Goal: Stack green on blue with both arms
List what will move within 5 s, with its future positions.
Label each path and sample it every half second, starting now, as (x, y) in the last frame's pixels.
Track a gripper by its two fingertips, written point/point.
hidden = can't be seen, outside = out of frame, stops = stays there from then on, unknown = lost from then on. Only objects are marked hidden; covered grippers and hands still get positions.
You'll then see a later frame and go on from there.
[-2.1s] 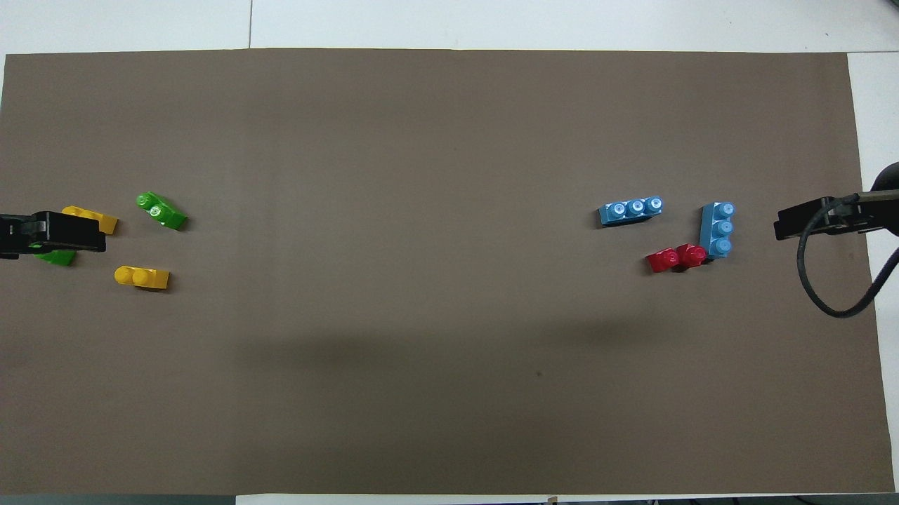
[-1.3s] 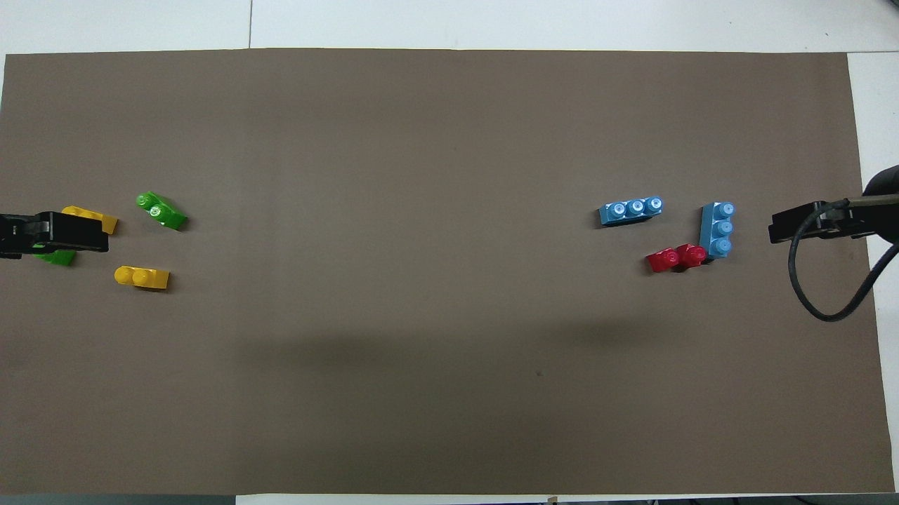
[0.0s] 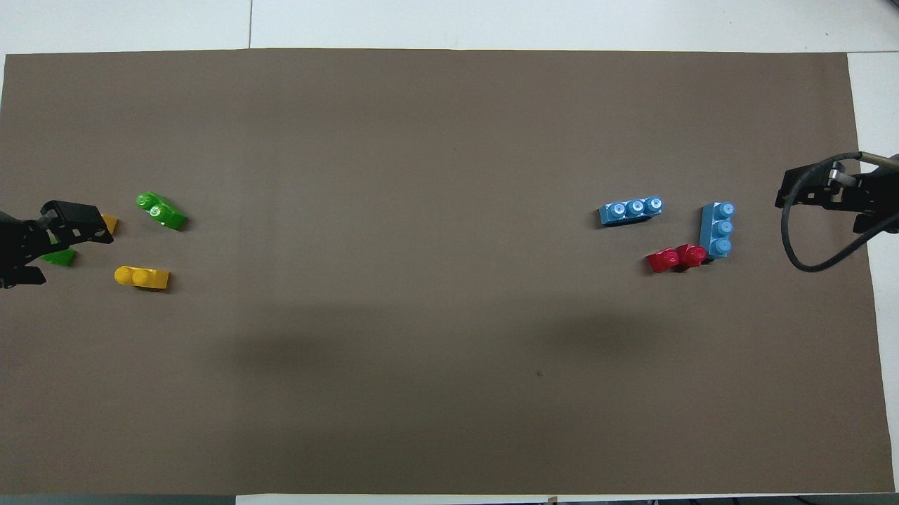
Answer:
robot's left gripper: (102, 229)/(43, 271) (108, 213)/(60, 259) (121, 202)/(81, 245) (141, 194)/(106, 236) (151, 174)/(120, 216) (157, 174)/(129, 216) (168, 186)/(141, 226) (168, 186)/(141, 226) (167, 185)/(141, 224) (158, 198)/(148, 213) (155, 188)/(145, 203)
robot's right gripper: (848, 226)/(780, 190) (763, 227)/(739, 163) (711, 202)/(699, 142) (679, 207)/(667, 153) (671, 211)/(656, 161) (664, 213)/(650, 164) (657, 226)/(644, 178) (659, 228)/(649, 181) (655, 226)/(646, 183) (648, 223)/(643, 192) (644, 216)/(641, 199)

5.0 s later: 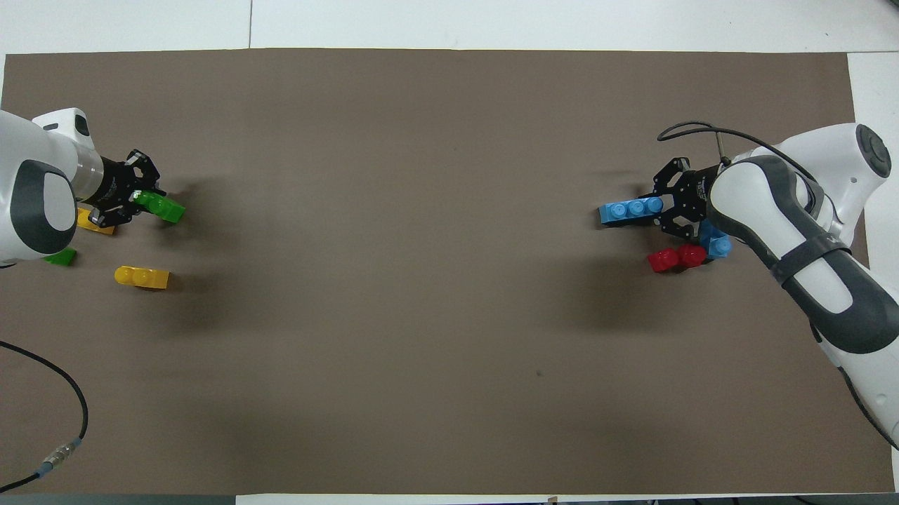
green brick: (159, 206) (139, 203) (180, 196) (235, 195) (289, 209) (343, 227) (385, 244) (404, 256) (413, 261) stops
blue brick: (631, 210) (611, 199) (558, 202) (505, 214) (474, 230) (448, 247) (430, 259) stops
robot's left gripper: (154, 188)/(144, 203) (131, 189)/(120, 205) (178, 181)/(171, 201) (234, 185)/(234, 206) (298, 202)/(301, 223) (354, 220)/(357, 241) (374, 237)/(377, 258) (394, 248)/(397, 268) (401, 250)/(403, 269) stops
robot's right gripper: (644, 216)/(641, 199) (630, 206)/(626, 188) (572, 209)/(568, 190) (515, 225)/(513, 206) (464, 245)/(465, 226) (448, 261)/(448, 243) (448, 266)/(449, 248) stops

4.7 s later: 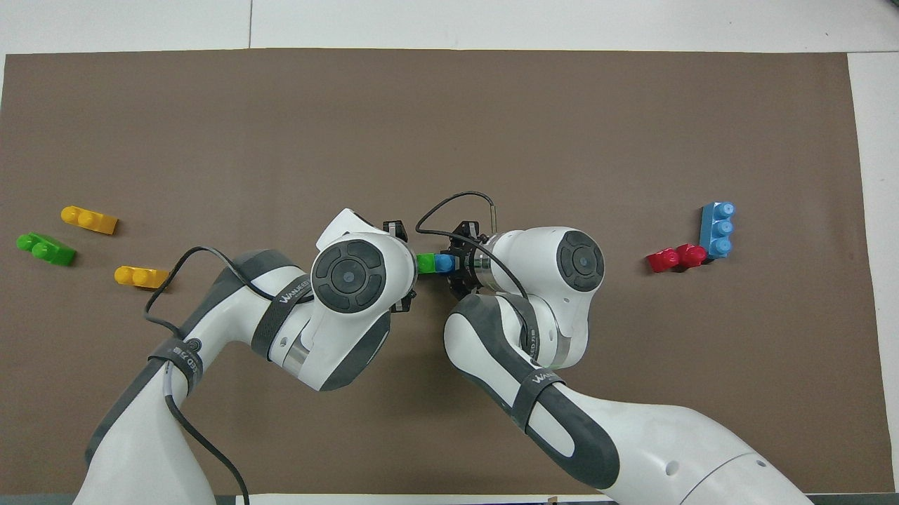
robot's left gripper: (404, 253)/(405, 272) (406, 254)/(407, 272) (406, 242)/(408, 289) (375, 230)/(378, 284) (327, 215)/(329, 272) (275, 196)/(272, 256) (192, 182)/(180, 245) (145, 177)/(114, 237) (144, 193)/(87, 232) (136, 208)/(65, 228) (115, 237)/(35, 248)
robot's right gripper: (445, 271)/(445, 253) (445, 271)/(445, 254) (445, 271)/(445, 254) (448, 278)/(448, 246) (469, 278)/(472, 234) (529, 255)/(525, 203) (631, 242)/(596, 197) (728, 250)/(669, 228) (806, 235)/(735, 236) (830, 229)/(754, 232) (834, 229)/(759, 232)

